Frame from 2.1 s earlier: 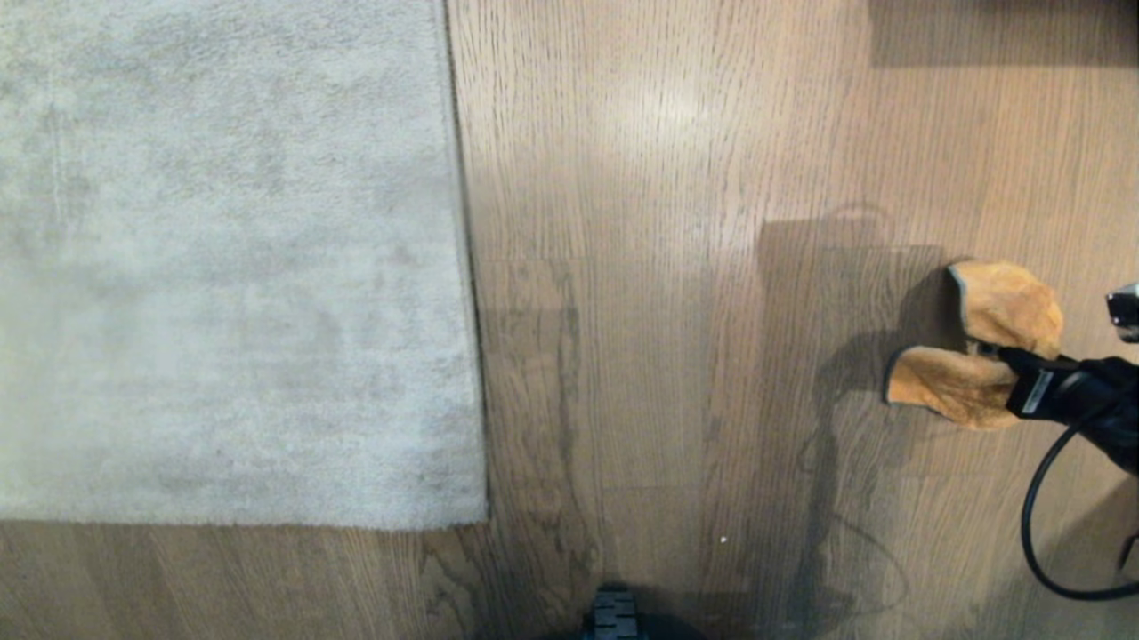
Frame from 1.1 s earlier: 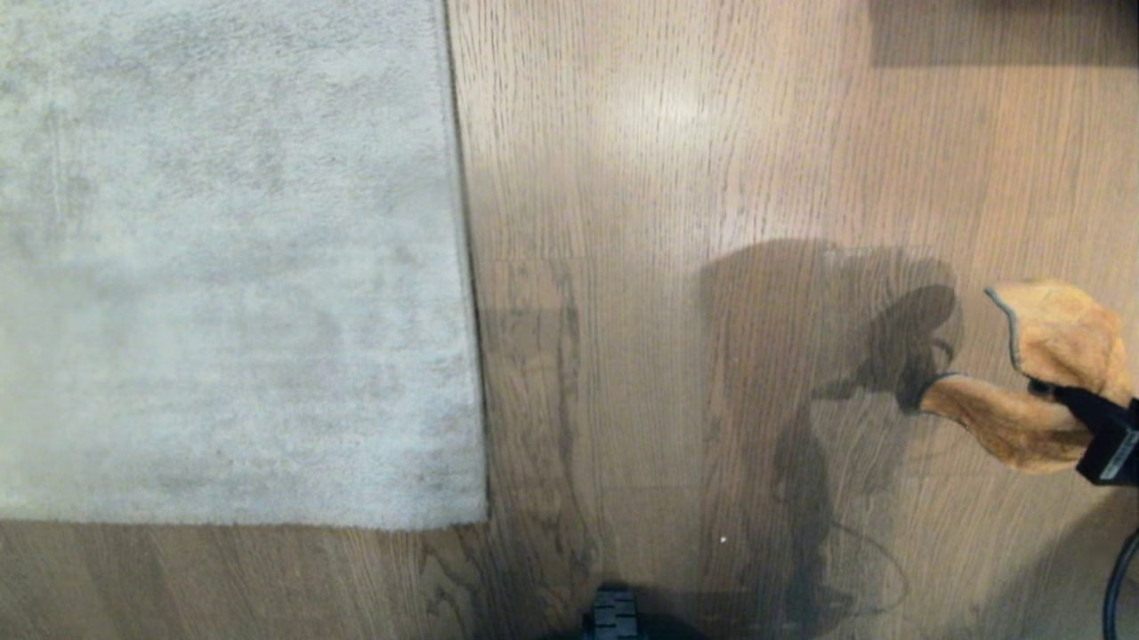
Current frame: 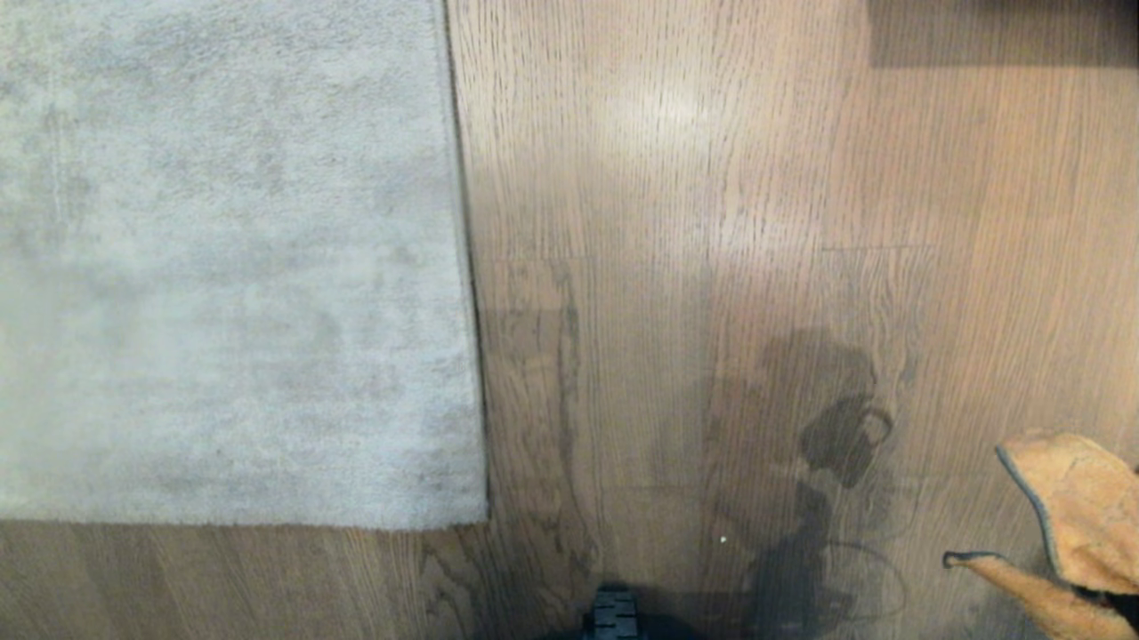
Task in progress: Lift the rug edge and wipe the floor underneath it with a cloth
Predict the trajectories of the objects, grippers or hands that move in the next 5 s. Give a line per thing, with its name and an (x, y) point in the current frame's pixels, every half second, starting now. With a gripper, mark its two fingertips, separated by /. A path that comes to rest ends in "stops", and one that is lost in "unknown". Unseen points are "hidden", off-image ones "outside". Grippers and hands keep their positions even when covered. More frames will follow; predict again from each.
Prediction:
orange cloth: (1073, 548) (1083, 573) (1091, 603) (1104, 595) stops
robot's right gripper: (1123, 570)/outside outside outside outside stops

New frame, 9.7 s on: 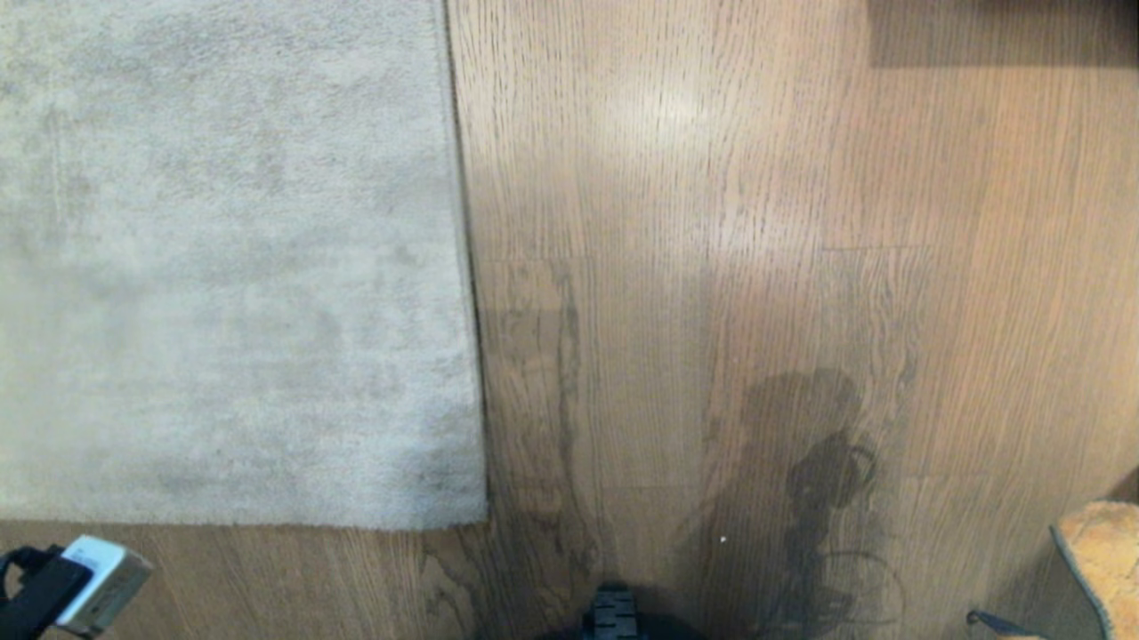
robot's left gripper: outside (271, 607)/(273, 608) (300, 582)/(302, 583) (306, 588)/(308, 589) (319, 578)/(321, 578) (327, 589)/(329, 590) (344, 569)/(346, 569) (353, 567)/(355, 568) (393, 529)/(395, 530) (430, 503)/(449, 508) (451, 472)/(505, 484)

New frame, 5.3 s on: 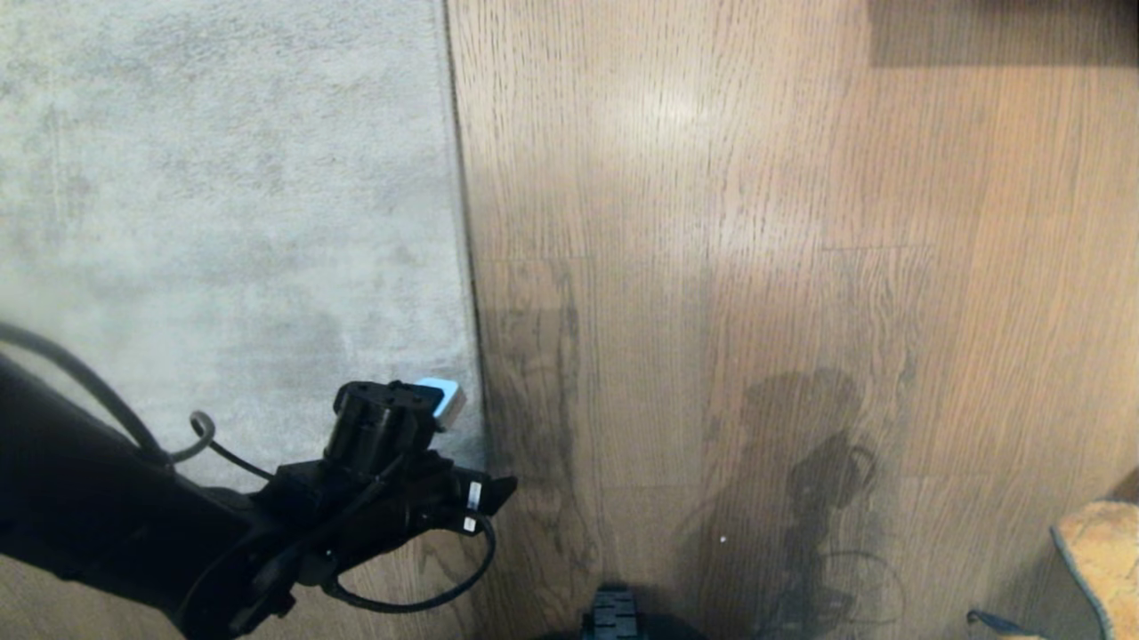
robot's left gripper: (458, 471)/(521, 486) (434, 474)/(510, 496) (415, 454)/(494, 480) (417, 440)/(494, 468) (407, 432)/(482, 459) (409, 424)/(484, 450) (426, 418)/(500, 444) (425, 417)/(499, 442) (412, 416)/(486, 440) (392, 409)/(467, 434) (372, 407)/(450, 433)

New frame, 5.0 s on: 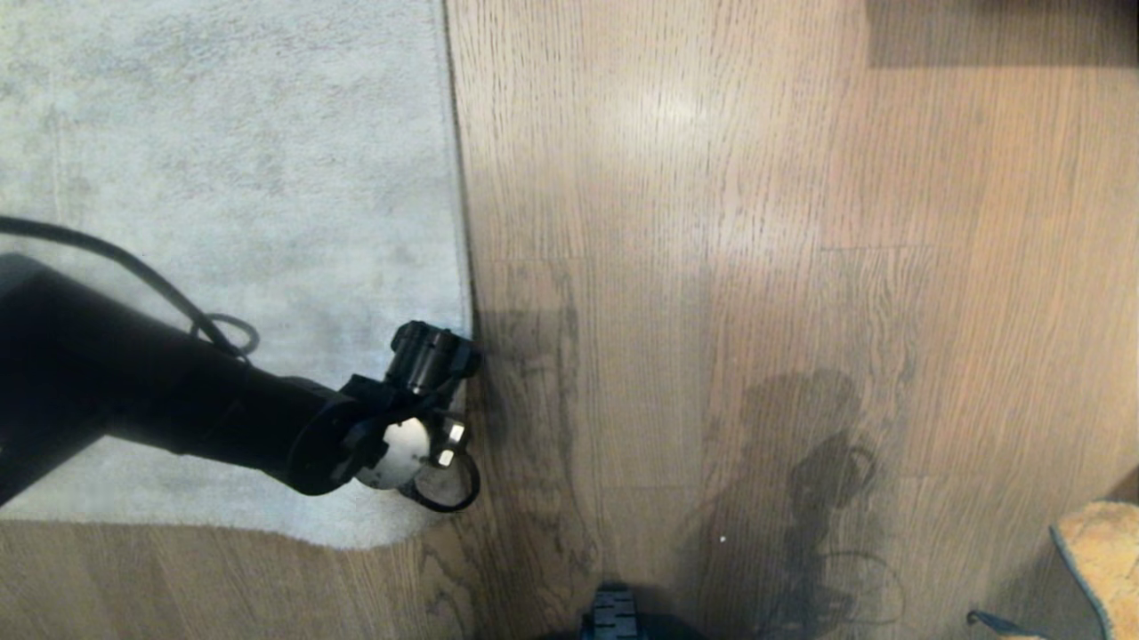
robot's left gripper: (372, 407)/(450, 433) (358, 395)/(441, 420) (350, 388)/(434, 412) (342, 388)/(427, 411) (334, 389)/(421, 410) (329, 388)/(416, 409) (326, 388)/(414, 409) (322, 394)/(410, 414) (314, 397)/(402, 417) (305, 378)/(396, 395) (304, 353)/(397, 368)

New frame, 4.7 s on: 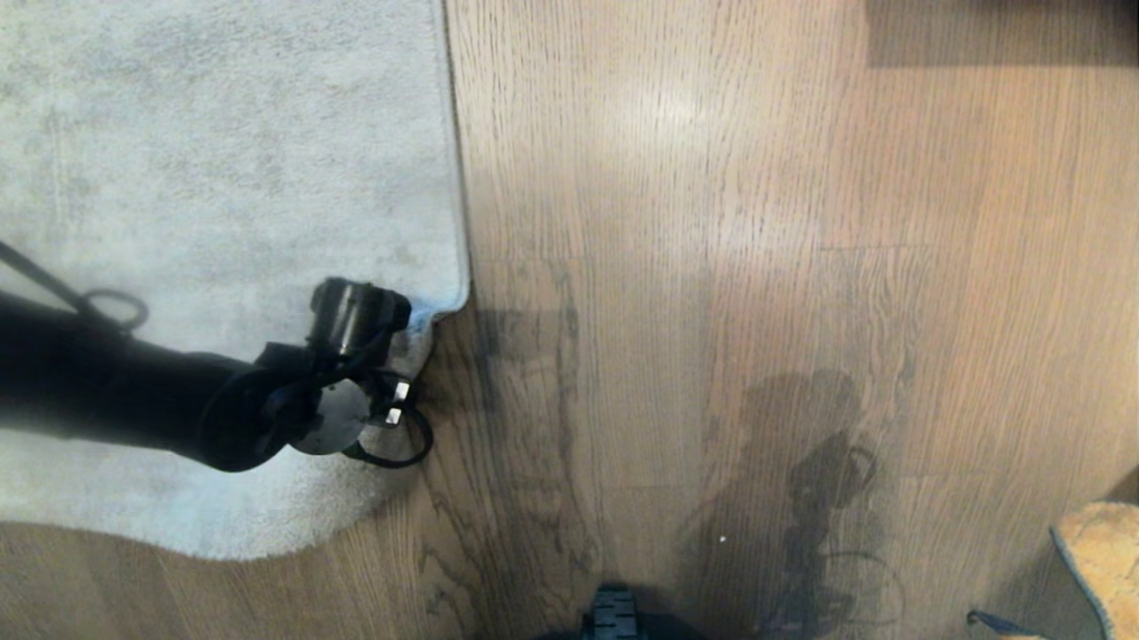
robot's left gripper: (305, 369)/(396, 386) (306, 348)/(401, 363) (318, 339)/(414, 355) (326, 324)/(422, 339) (331, 341)/(425, 359) (329, 386)/(423, 411) (344, 404)/(436, 434) (353, 417)/(443, 452) (312, 423)/(403, 465) (304, 423)/(396, 463) (336, 436)/(382, 456)

